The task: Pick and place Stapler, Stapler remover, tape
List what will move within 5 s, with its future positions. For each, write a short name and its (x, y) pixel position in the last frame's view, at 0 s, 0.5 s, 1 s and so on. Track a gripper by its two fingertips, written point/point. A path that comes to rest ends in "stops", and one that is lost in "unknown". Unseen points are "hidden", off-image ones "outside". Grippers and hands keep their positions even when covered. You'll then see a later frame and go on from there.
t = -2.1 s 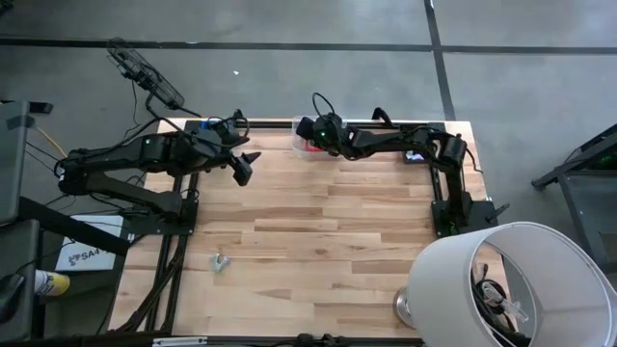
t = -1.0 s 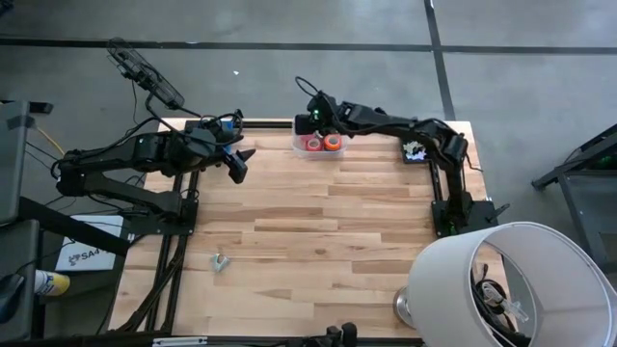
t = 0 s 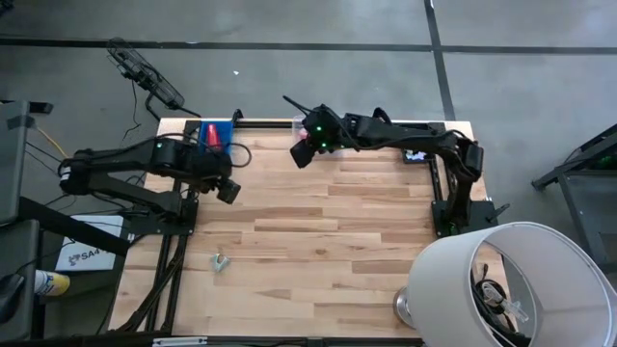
light teal staple remover: (220, 262) (220, 262) (220, 262) (220, 262) hidden hidden hidden hidden (255, 179) (259, 179) (263, 180)
robot's left gripper: (220, 183)/(233, 190) (212, 215)/(226, 222) (214, 246)/(228, 251) (209, 259)/(224, 265) (207, 263)/(228, 273) (215, 261)/(229, 268) (220, 263)/(225, 265) (241, 240)/(246, 243) (259, 186)/(264, 190) (265, 169)/(269, 175) (268, 179)/(272, 185)
robot's right gripper: (294, 148)/(304, 141) (301, 156)/(310, 146) (301, 165)/(309, 154) (302, 172)/(308, 160) (302, 173)/(308, 160) (302, 173)/(308, 161) (302, 176)/(307, 164) (301, 187)/(303, 173) (293, 194)/(293, 180) (273, 184)/(272, 169) (271, 187)/(267, 171)

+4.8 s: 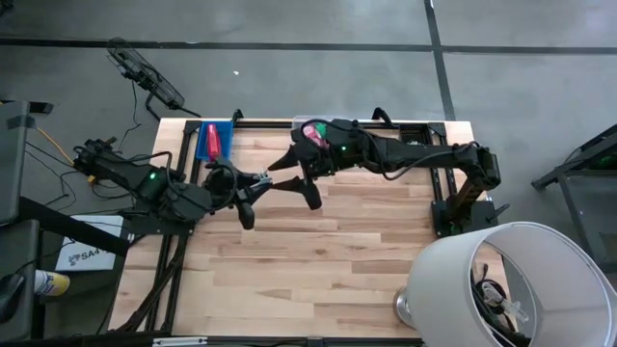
light teal staple remover: (262, 179) (263, 182) (263, 183) (263, 184) (263, 185) (264, 186) (264, 186) (266, 180) (267, 174) (269, 168) hidden
robot's left gripper: (267, 175)/(271, 182) (269, 179)/(272, 186) (269, 180)/(272, 186) (269, 181)/(272, 187) (269, 182)/(273, 188) (270, 182)/(273, 189) (269, 182)/(273, 189) (270, 184)/(273, 190) (268, 180)/(274, 195) (253, 170)/(263, 188) (222, 150)/(236, 165)
robot's right gripper: (271, 184)/(268, 168) (269, 188)/(265, 172) (264, 191)/(259, 175) (263, 189)/(260, 177) (263, 189)/(261, 177) (266, 193)/(263, 183) (265, 192)/(263, 185) (265, 190)/(263, 183) (264, 187)/(262, 180) (267, 171)/(267, 165) (288, 153)/(291, 148)

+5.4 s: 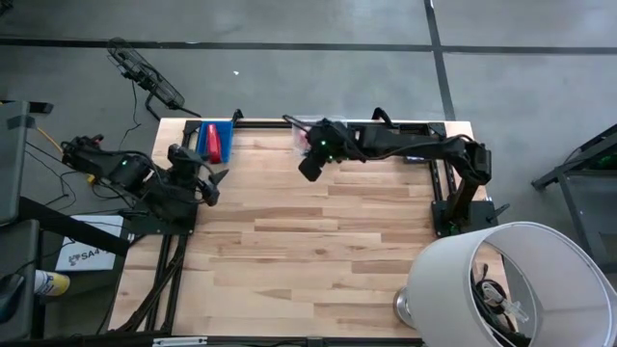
robot's left gripper: (215, 154)/(228, 169) (228, 176)/(234, 190) (230, 184)/(232, 198) (234, 191)/(235, 204) (233, 193)/(235, 206) (233, 192)/(235, 205) (232, 190)/(235, 203) (234, 197)/(235, 211) (241, 209)/(234, 226) (239, 199)/(235, 217) (241, 198)/(238, 216)
robot's right gripper: (305, 151)/(308, 147) (323, 150)/(327, 147) (357, 138)/(363, 136) (389, 141)/(394, 142) (413, 134)/(417, 135) (416, 131)/(427, 136) (411, 132)/(427, 137) (381, 148)/(398, 144) (351, 192)/(365, 181) (381, 189)/(386, 177) (388, 185)/(390, 172)

